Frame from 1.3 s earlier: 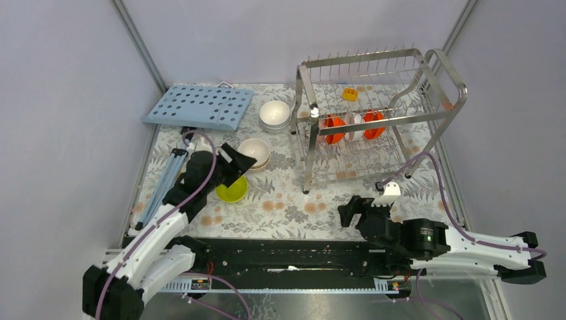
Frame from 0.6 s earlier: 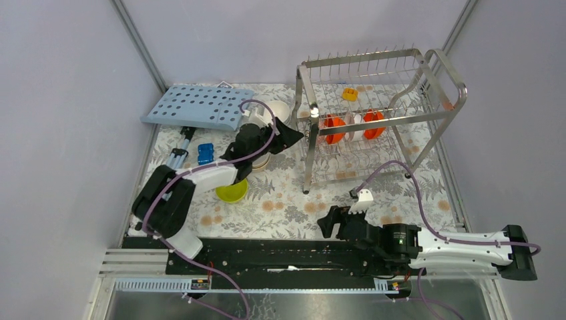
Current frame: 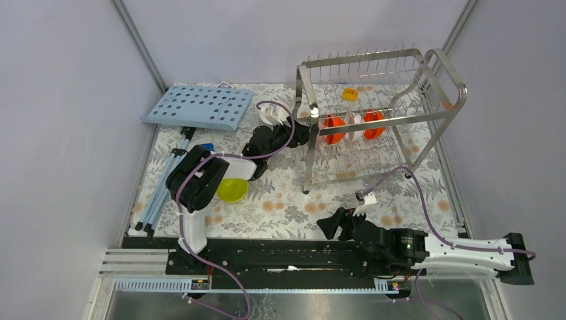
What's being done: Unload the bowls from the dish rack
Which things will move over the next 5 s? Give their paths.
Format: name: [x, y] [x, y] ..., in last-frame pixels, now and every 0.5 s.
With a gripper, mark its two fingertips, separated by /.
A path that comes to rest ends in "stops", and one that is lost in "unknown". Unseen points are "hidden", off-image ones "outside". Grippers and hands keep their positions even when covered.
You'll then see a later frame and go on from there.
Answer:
pink bowl with patterned interior: [321, 131] [321, 131] [321, 131] [321, 131] [321, 131] [317, 130] [313, 128] [294, 132] [256, 147] [247, 172] [266, 209]
robot's left gripper: [308, 131]/[317, 129] [315, 131]/[321, 131] [320, 133]/[323, 133] [321, 129]/[322, 129] [322, 129]/[322, 129] [318, 130]/[318, 129] [313, 125]/[313, 125] [295, 131]/[295, 131] [261, 148]/[261, 148] [253, 180]/[254, 180] [278, 229]/[278, 230]

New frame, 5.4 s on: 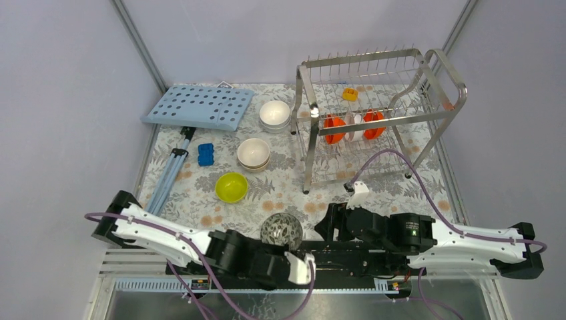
pink bowl with patterned interior: [281, 232] [291, 245] [293, 246] [291, 245] [303, 235] [310, 235] [309, 231] [302, 229] [289, 223] [275, 217] [269, 214]
robot's left gripper: [282, 252]/[282, 253] [287, 263]/[286, 264] [288, 265]/[288, 265] [287, 264]/[287, 264] [287, 233]/[291, 264] [267, 197]/[293, 204] [273, 218]/[298, 219] [283, 225]/[293, 227] [286, 226]/[286, 226] [261, 214]/[261, 214] [252, 216]/[252, 216]
robot's right gripper: [315, 228]/[332, 224] [310, 234]/[323, 229] [306, 236]/[314, 232] [306, 236]/[306, 236] [318, 229]/[318, 229] [326, 228]/[326, 228] [324, 228]/[324, 228] [320, 228]/[320, 228] [317, 228]/[320, 228] [312, 224]/[332, 223] [325, 212]/[343, 211]

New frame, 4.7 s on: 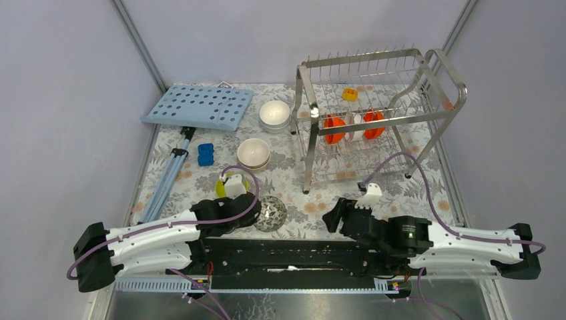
metal dish rack: [371, 117] [371, 117] [371, 117] [371, 117] [371, 117] [372, 116] [377, 109] [381, 106] stops
orange bowl: [334, 130] [334, 130] [334, 130] [334, 130] [334, 130] [335, 130] [339, 124] [342, 121] stops
white bowl: [354, 126] [354, 126] [354, 126] [354, 126] [354, 126] [354, 126] [359, 120] [361, 117] stops
orange bowl: [374, 125] [374, 125] [374, 125] [374, 125] [374, 125] [374, 124] [378, 117] [380, 113] stops
robot's left gripper: [253, 215]/[253, 215] [252, 217]/[253, 217] [243, 216]/[265, 211] [262, 184]/[284, 186] [293, 164]/[310, 172] [315, 149]/[321, 153] [325, 141]/[331, 144] [336, 139]/[341, 142] [335, 144]/[349, 150] [287, 143]/[309, 151] [253, 150]/[277, 154]
robot's right gripper: [323, 217]/[342, 217] [321, 208]/[340, 206] [323, 205]/[342, 201] [326, 206]/[343, 199] [326, 208]/[343, 199] [331, 203]/[347, 195] [337, 191]/[354, 181] [345, 183]/[365, 178] [345, 186]/[367, 183] [328, 181]/[353, 177] [317, 155]/[342, 154]

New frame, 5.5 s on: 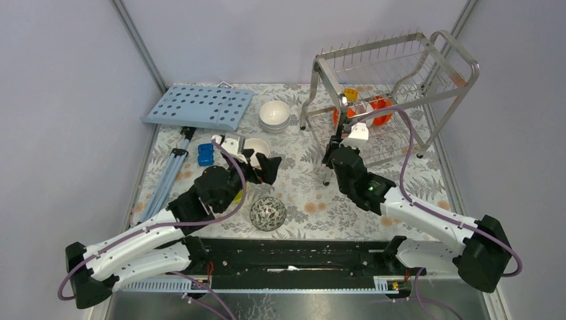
metal dish rack: [385, 103] [393, 105] [401, 108] [400, 109] [400, 110] [387, 109] [384, 109] [388, 110] [396, 110] [385, 115] [372, 111]
orange bowl: [344, 120] [352, 127] [355, 137] [355, 139] [355, 140] [343, 141] [341, 143] [348, 144] [353, 146] [343, 151] [335, 149]
orange bowl: [381, 110] [386, 112] [387, 116] [387, 117] [386, 118] [368, 116] [362, 115] [364, 115] [370, 116] [360, 120] [345, 117]
robot's left gripper: [255, 150]/[280, 157] [272, 135]/[298, 145] [302, 124]/[322, 140] [327, 115]/[338, 130] [335, 128]/[335, 128] [324, 134]/[325, 135] [328, 142]/[329, 142] [339, 144]/[339, 145] [346, 147]/[346, 147] [333, 156]/[334, 156] [324, 155]/[325, 155]
robot's right gripper: [329, 145]/[340, 146] [350, 157]/[359, 158] [367, 171]/[376, 172] [370, 175]/[379, 176] [369, 176]/[378, 176] [365, 174]/[373, 175] [371, 167]/[386, 170] [373, 166]/[397, 175] [386, 171]/[413, 181] [388, 172]/[403, 177] [385, 162]/[394, 165]

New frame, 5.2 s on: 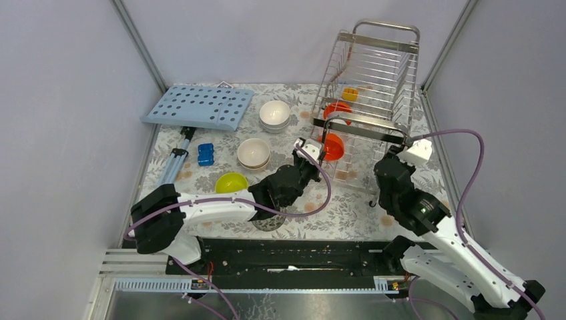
metal dish rack: [365, 108] [366, 103] [370, 99] [374, 100] [374, 100] [374, 99] [379, 98] [387, 100] stops
orange bowl: [331, 147] [332, 143] [338, 140] [341, 144] [341, 144] [341, 143] [347, 143] [357, 144] stops
white bowl: hidden hidden hidden [340, 127] [340, 127] [340, 127] [344, 126] [351, 127] stops
robot's left gripper: [325, 153]/[326, 153] [331, 150]/[331, 150] [342, 146]/[344, 147] [337, 163]/[358, 176] [307, 171]/[329, 187] [282, 173]/[306, 187] [282, 174]/[306, 187] [282, 167]/[306, 179] [297, 131]/[321, 140] [306, 88]/[327, 92] [316, 78]/[335, 86]
robot's right gripper: [386, 155]/[395, 158] [385, 142]/[400, 151] [383, 161]/[408, 173] [365, 179]/[387, 184] [345, 168]/[363, 169] [339, 149]/[354, 151] [353, 145]/[360, 147] [378, 157]/[384, 159] [395, 167]/[402, 170] [373, 167]/[393, 170] [372, 175]/[391, 176]

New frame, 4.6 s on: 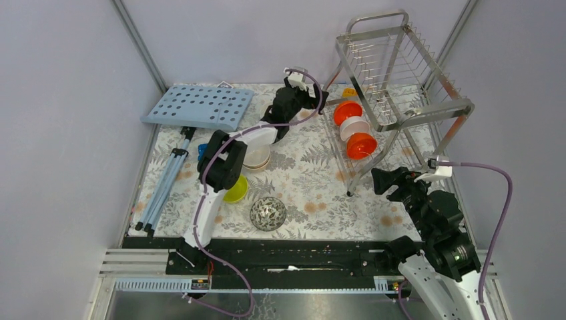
metal dish rack: [390, 101] [390, 101] [390, 101] [390, 103] [390, 107] [389, 112] [385, 112] [380, 111] stops
orange bowl: [361, 146] [361, 146] [361, 146] [361, 149] [362, 155] [363, 162] [362, 163] [360, 161] [363, 162] stops
white bowl: [355, 129] [355, 129] [355, 129] [354, 133] [352, 139] [350, 146] [347, 148] [344, 148] [346, 150] stops
orange bowl: [348, 113] [348, 113] [348, 113] [346, 117] [342, 123] [338, 132] [331, 136] [327, 137] [327, 139] stops
robot's left gripper: [309, 88]/[328, 92] [317, 77]/[336, 86] [323, 83]/[330, 86] [325, 85]/[330, 88] [318, 96]/[322, 98] [313, 108]/[318, 110] [304, 116]/[308, 118] [296, 122]/[301, 124] [299, 126]/[303, 127] [300, 128]/[305, 129] [297, 131]/[302, 133]
robot's right gripper: [373, 168]/[392, 170] [371, 178]/[389, 178] [370, 181]/[387, 181] [371, 180]/[388, 181] [378, 176]/[396, 182] [387, 175]/[397, 182] [393, 168]/[399, 172] [398, 161]/[405, 165] [390, 157]/[410, 169] [395, 175]/[409, 186] [403, 180]/[409, 186]

